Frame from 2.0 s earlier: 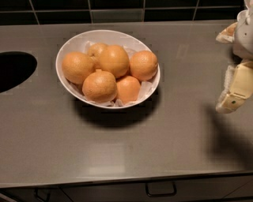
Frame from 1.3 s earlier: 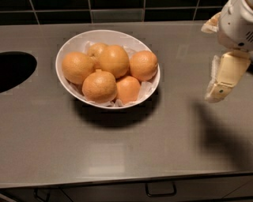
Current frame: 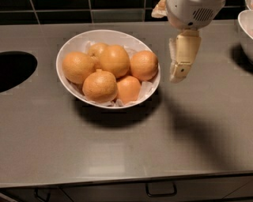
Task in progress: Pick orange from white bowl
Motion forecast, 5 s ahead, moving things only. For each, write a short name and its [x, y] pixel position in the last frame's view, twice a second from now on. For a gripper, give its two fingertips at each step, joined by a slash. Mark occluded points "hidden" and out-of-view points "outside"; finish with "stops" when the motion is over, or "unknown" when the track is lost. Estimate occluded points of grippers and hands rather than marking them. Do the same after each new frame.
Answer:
robot gripper: [153, 15]/[174, 80] [133, 14]/[158, 73] [126, 13]/[153, 70] [124, 21]/[149, 75] [120, 28]/[145, 79] [111, 29]/[138, 76] [105, 29]/[133, 74] [104, 33]/[132, 77] [102, 38]/[130, 80] [102, 40]/[129, 80] [102, 46]/[126, 80]

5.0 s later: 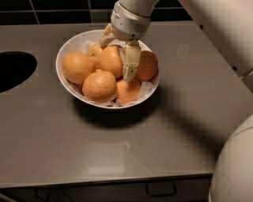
robot gripper: [102, 46]/[126, 80] [101, 45]/[124, 79] [103, 45]/[123, 76] [106, 46]/[123, 72] [107, 45]/[123, 69] [104, 46]/[124, 74] [100, 47]/[121, 77] [100, 50]/[119, 76] [100, 51]/[118, 76] stops

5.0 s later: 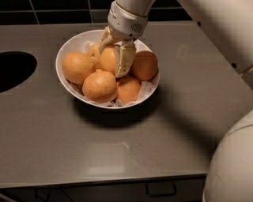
robot gripper: [100, 52]/[118, 77] [100, 53]/[118, 77] [100, 53]/[117, 77] [100, 53]/[117, 77] [100, 52]/[117, 76] [103, 47]/[117, 66] [105, 44]/[109, 46] [105, 43]/[108, 45] [104, 42]/[108, 44] [101, 34]/[113, 50] [92, 7]/[127, 65]

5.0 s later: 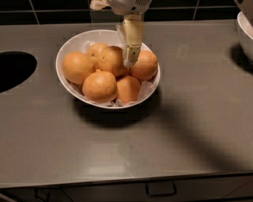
robot gripper: [92, 7]/[127, 65] [93, 8]/[128, 66] [96, 19]/[123, 65] [98, 28]/[119, 64] [102, 42]/[113, 60] [101, 43]/[112, 62] [99, 38]/[116, 67] [99, 39]/[115, 66] [100, 40]/[116, 66] [101, 41]/[116, 67] [102, 43]/[116, 69]

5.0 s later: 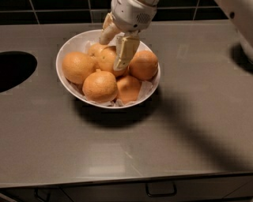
robot gripper: [102, 43]/[116, 69] [101, 45]/[115, 71] [102, 45]/[116, 71] [103, 46]/[117, 71] [102, 46]/[117, 72] [102, 47]/[118, 72] [102, 48]/[117, 73] [102, 48]/[117, 74] [102, 49]/[118, 75] [102, 50]/[118, 76] [102, 50]/[118, 77]

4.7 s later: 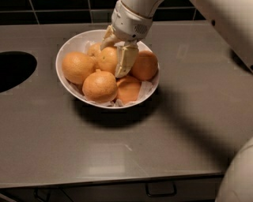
orange: [113, 61] [113, 61] [113, 61] [113, 62] [113, 62] [113, 62] [113, 62] [113, 62] [111, 60] [108, 57] [106, 52]
robot gripper: [102, 50]/[117, 77] [101, 50]/[118, 78] [101, 51]/[118, 79] [101, 51]/[118, 80] [101, 52]/[118, 81] [101, 52]/[118, 81] [101, 52]/[118, 82] [101, 52]/[116, 78] [98, 51]/[114, 77] [94, 48]/[112, 74] [92, 43]/[111, 70]

